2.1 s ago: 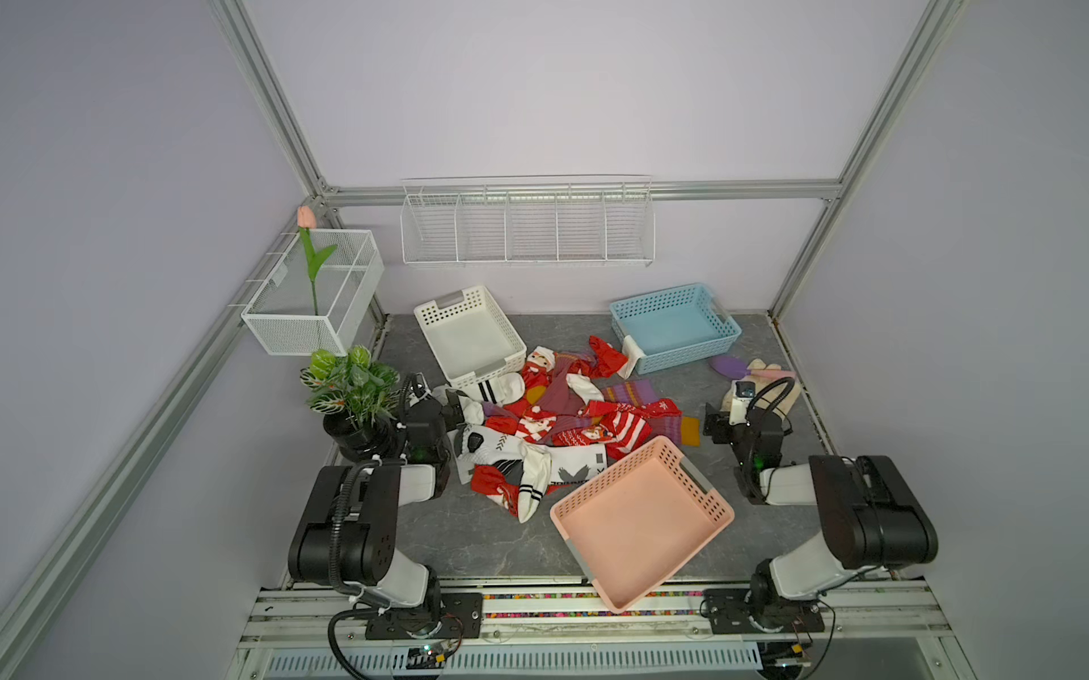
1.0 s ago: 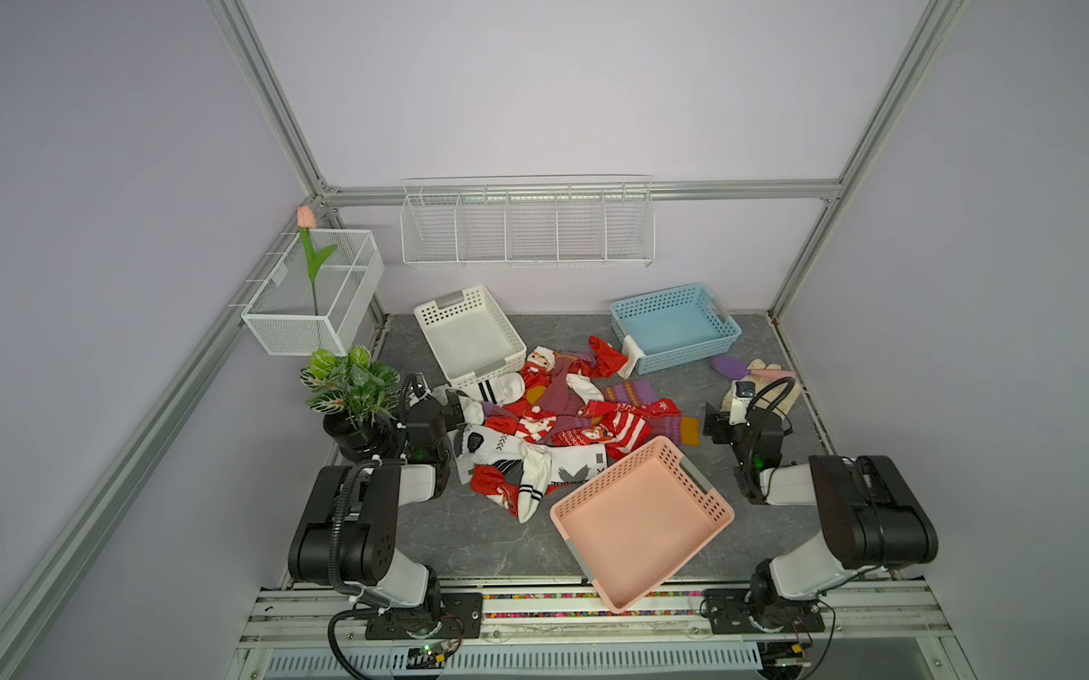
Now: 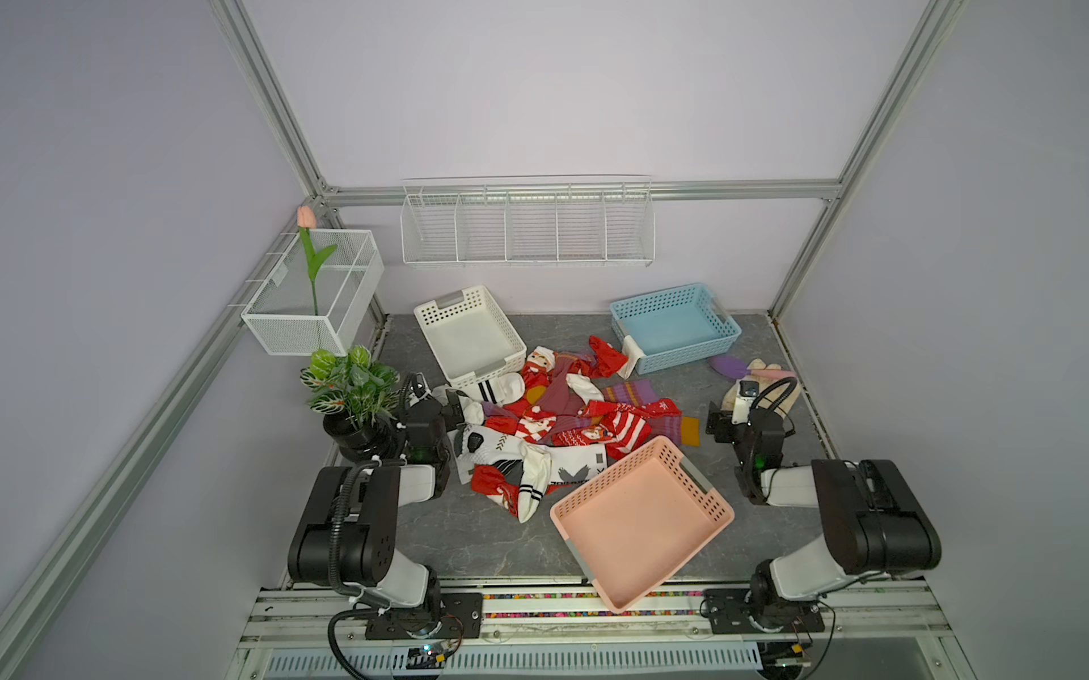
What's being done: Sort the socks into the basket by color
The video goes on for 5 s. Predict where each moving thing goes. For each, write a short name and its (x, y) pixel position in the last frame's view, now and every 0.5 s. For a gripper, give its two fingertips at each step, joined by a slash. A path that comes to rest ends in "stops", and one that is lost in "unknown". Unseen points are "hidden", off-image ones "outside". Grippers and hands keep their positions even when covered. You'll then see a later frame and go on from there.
red snowflake sock: (631, 411) (631, 411) (631, 411) (631, 411) (631, 411) (631, 411) (631, 411) (631, 411) (625, 405) (617, 396) (603, 386)
robot's left gripper: (405, 405)/(446, 394) (398, 390)/(442, 379) (419, 370)/(464, 362) (440, 379)/(485, 372) (449, 384)/(492, 377) (462, 390)/(505, 383) (471, 398)/(512, 391) stops
robot's right gripper: (715, 404)/(752, 406) (741, 379)/(778, 392) (715, 395)/(748, 411) (709, 395)/(744, 411) (717, 387)/(755, 404) (664, 379)/(695, 386) (612, 401)/(646, 398) (597, 413)/(627, 402) (612, 407)/(614, 405) (618, 386)/(619, 386) (630, 371)/(631, 371)

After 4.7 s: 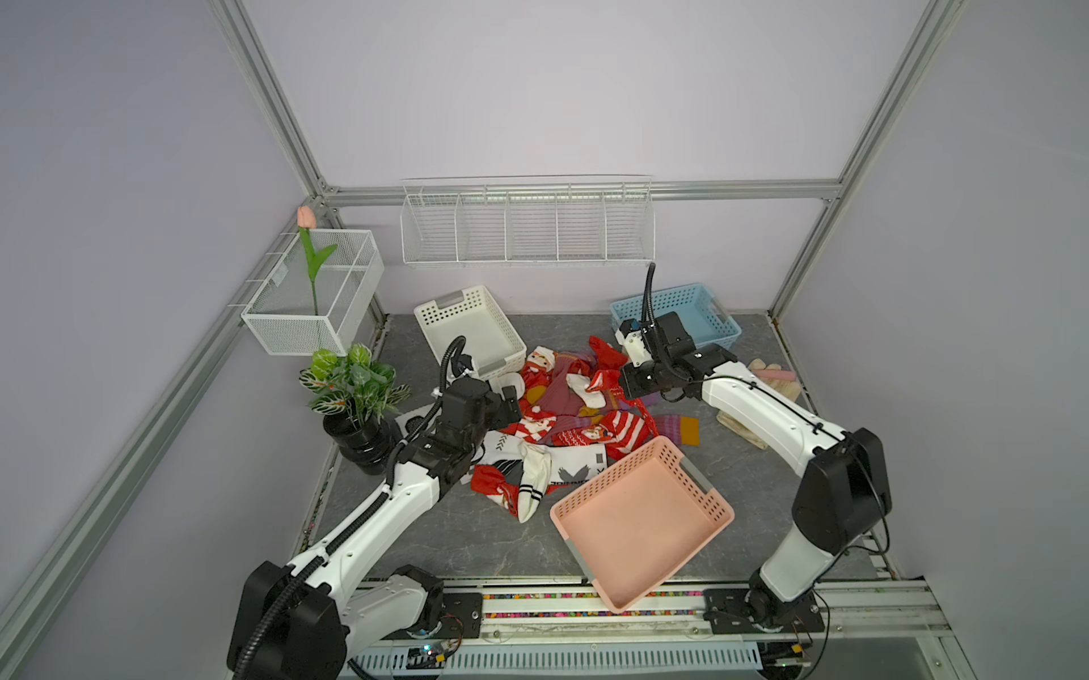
red snowflake sock: (614, 391) (593, 382) (572, 373) (554, 363) (540, 352) (525, 342) (504, 342) (486, 346) (473, 350) stops
robot's left gripper: (472, 398)/(513, 390) (472, 395)/(514, 387) (485, 378)/(526, 374) (521, 370)/(556, 375) (549, 361)/(549, 361) (535, 355)/(535, 355) (501, 339)/(501, 339) (469, 314)/(469, 314) (467, 333)/(476, 330) (460, 334)/(482, 327) (496, 390)/(517, 383)
robot's right gripper: (621, 381)/(622, 380) (626, 366)/(627, 366) (585, 353)/(586, 353) (550, 348)/(551, 348) (545, 349)/(545, 349) (555, 350)/(565, 354) (605, 341)/(626, 346) (616, 358)/(641, 360) (617, 367)/(642, 369) (617, 370)/(642, 372) (607, 380)/(633, 380)

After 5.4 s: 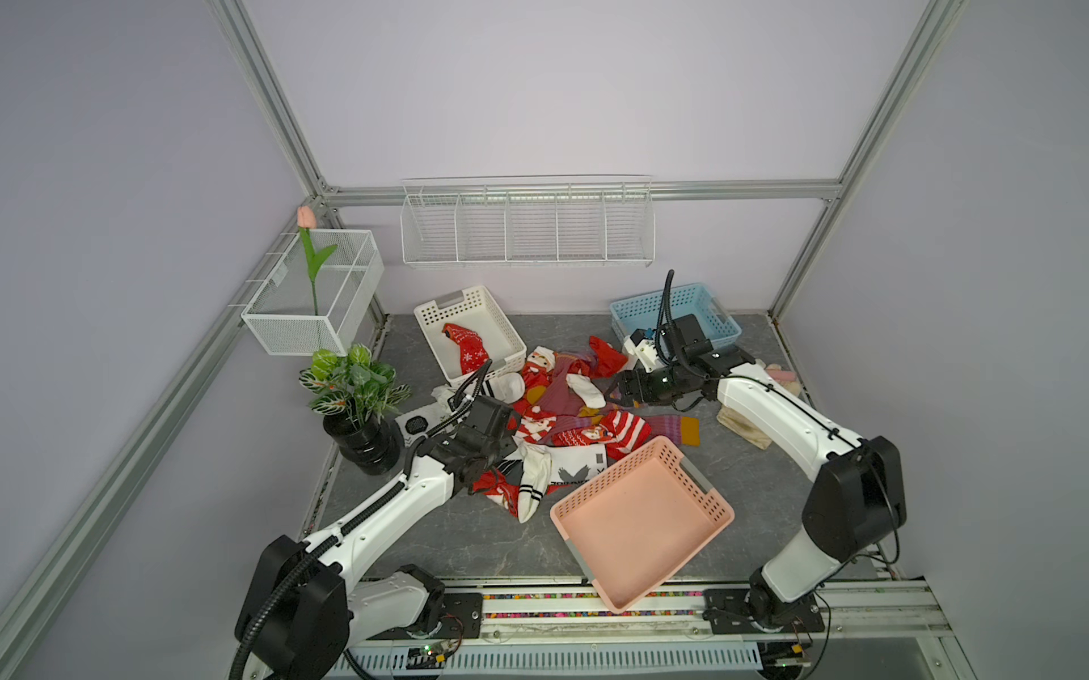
robot's left gripper: (489, 446)/(503, 437) (492, 482)/(508, 469) (491, 492)/(504, 481) (500, 488)/(500, 488) (503, 447)/(503, 447) (491, 494)/(508, 482) (501, 491)/(501, 491) (497, 475)/(497, 475) (490, 488)/(514, 473) (492, 512)/(515, 497) (499, 488)/(499, 488)

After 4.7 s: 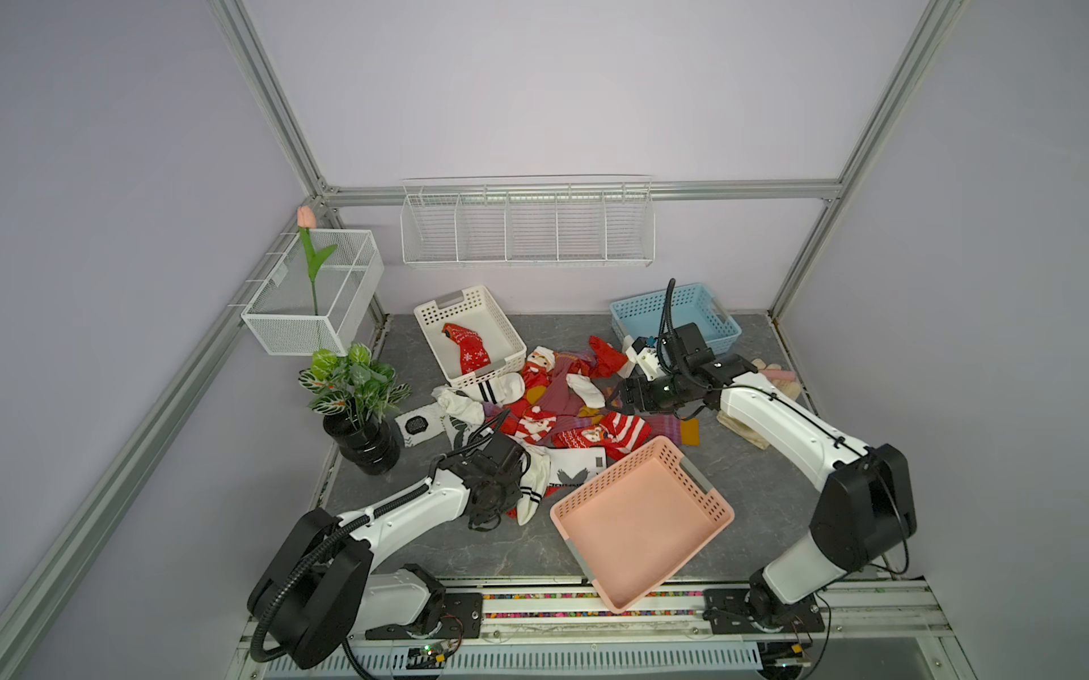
red snowflake sock: (499, 488) hidden (511, 454) stops
white sock with black stripes: (534, 481) (531, 464) (538, 447) (546, 449) (542, 475) (540, 489) stops
robot's left gripper: (504, 503)/(504, 503) (500, 468)/(500, 468) (514, 419)/(514, 419) (548, 399)/(548, 399) (558, 402)/(570, 399) (536, 402)/(558, 394) (502, 440)/(529, 428) (491, 439)/(518, 427) (487, 433)/(515, 418) (492, 425)/(519, 410) (503, 401)/(503, 401)
robot's right gripper: (607, 405)/(635, 404) (605, 404)/(633, 404) (603, 407)/(631, 407) (603, 404)/(631, 403) (603, 404)/(631, 403) (582, 411)/(611, 409) (548, 428)/(578, 421) (543, 429)/(553, 425) (548, 421)/(549, 421) (527, 427)/(555, 412) (537, 429)/(539, 429)

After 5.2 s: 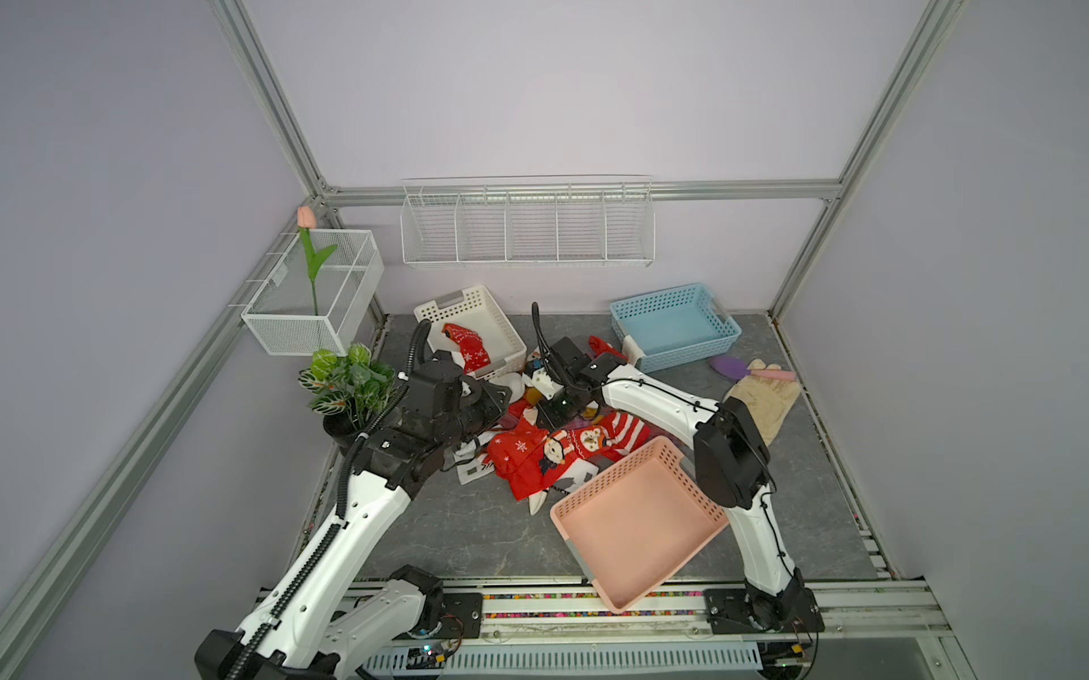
red snowflake sock: (517, 445) (536, 405) (540, 398) (541, 394) (517, 333) (495, 337) (491, 344) (484, 351) stops
robot's left gripper: (506, 392)/(506, 392) (508, 376)/(509, 375) (511, 366)/(513, 361) (509, 357)/(509, 357) (496, 367)/(496, 367) (487, 377)/(487, 377) (484, 373)/(484, 373) (494, 344)/(494, 344) (482, 254)/(482, 254) (500, 298)/(499, 294) (504, 327)/(504, 327)
robot's right gripper: (537, 423)/(539, 422) (544, 389)/(546, 388) (546, 383)/(548, 383) (552, 378)/(554, 377) (527, 317)/(529, 316) (506, 326)/(507, 326) (498, 319)/(499, 318) (485, 347)/(508, 333) (506, 345)/(530, 334) (538, 384)/(563, 374) (555, 394)/(582, 384)

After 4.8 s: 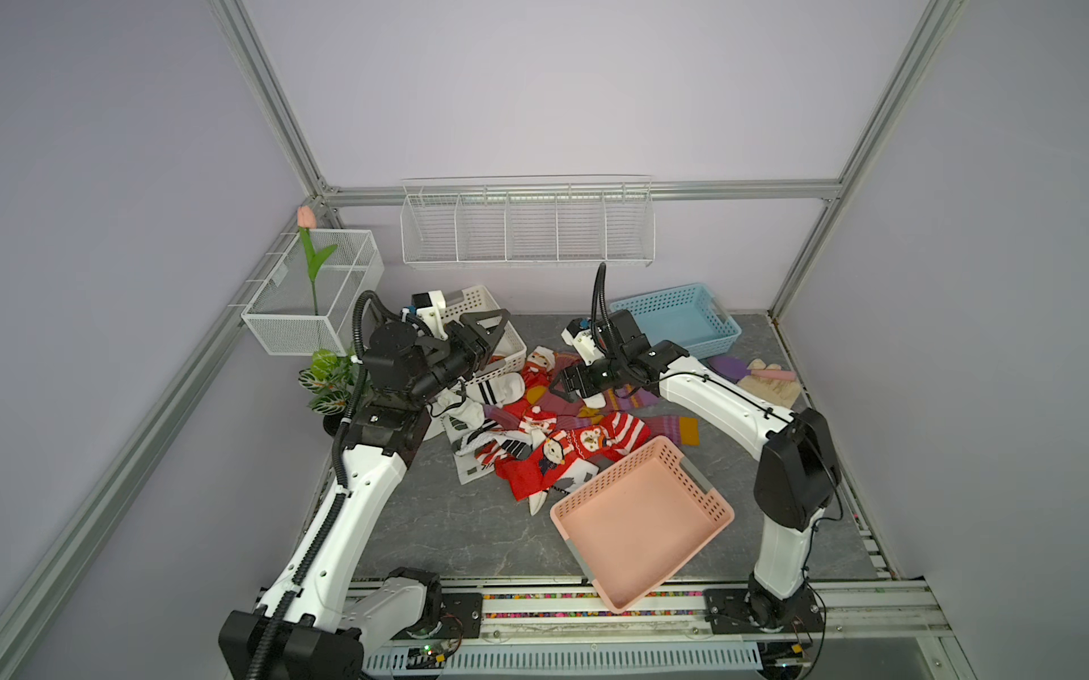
red striped bear sock: (606, 435) (606, 435) (606, 435) (606, 435) (603, 435) (603, 435) (603, 436) (596, 428) (581, 416) stops
robot's left gripper: (501, 325)/(506, 315) (503, 343)/(510, 329) (498, 355)/(498, 355) (494, 363)/(494, 363) (492, 368)/(497, 363) (498, 376)/(513, 366) (505, 380)/(521, 369) (517, 386)/(538, 376) (544, 391)/(568, 385) (553, 398)/(573, 394) (567, 392)/(567, 392)
robot's right gripper: (550, 387)/(577, 377) (557, 396)/(584, 386) (579, 405)/(609, 395) (603, 423)/(634, 413) (615, 423)/(619, 421) (603, 409)/(625, 402) (607, 425)/(628, 418) (616, 409)/(617, 408) (590, 397)/(591, 397) (575, 396)/(575, 396) (568, 394)/(578, 393)

